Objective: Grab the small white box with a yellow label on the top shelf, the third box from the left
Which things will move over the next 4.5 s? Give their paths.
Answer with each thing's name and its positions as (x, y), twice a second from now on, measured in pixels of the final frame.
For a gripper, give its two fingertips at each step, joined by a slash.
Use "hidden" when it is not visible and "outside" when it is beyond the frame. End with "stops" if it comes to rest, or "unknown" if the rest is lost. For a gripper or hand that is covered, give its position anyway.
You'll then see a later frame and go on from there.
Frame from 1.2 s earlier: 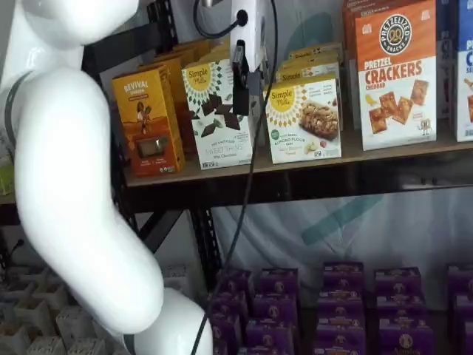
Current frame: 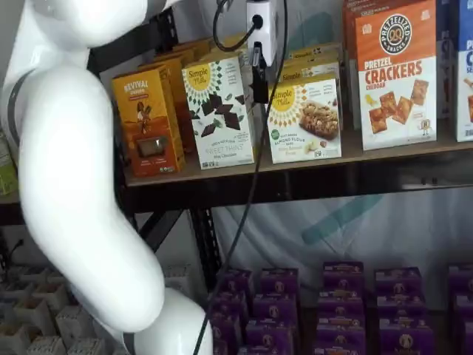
small white box with yellow label: (303, 119) (303, 119) (303, 119) (303, 119) (303, 119) (303, 119) (303, 119) (302, 119) (298, 119) (290, 118)
gripper: (263, 101)/(271, 73) (274, 108)/(281, 84) (280, 115)/(286, 95) (282, 118)/(287, 99) (283, 116)/(287, 100) (285, 116)/(289, 101) (286, 115)/(289, 102) (285, 117)/(288, 106) (282, 116)/(284, 108) (271, 115)/(274, 107)

